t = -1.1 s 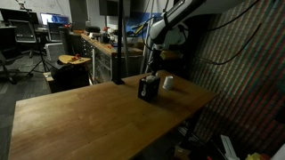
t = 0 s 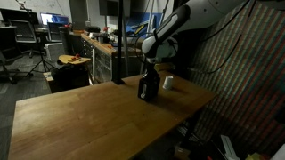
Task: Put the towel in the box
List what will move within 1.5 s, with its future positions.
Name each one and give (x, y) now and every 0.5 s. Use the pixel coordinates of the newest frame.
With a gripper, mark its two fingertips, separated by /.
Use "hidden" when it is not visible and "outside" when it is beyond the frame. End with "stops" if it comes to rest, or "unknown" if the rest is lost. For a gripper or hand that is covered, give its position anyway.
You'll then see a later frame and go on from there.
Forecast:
gripper: (150, 87)/(149, 87) (151, 85)/(150, 85) (154, 74)/(153, 74) (156, 67)/(155, 67)

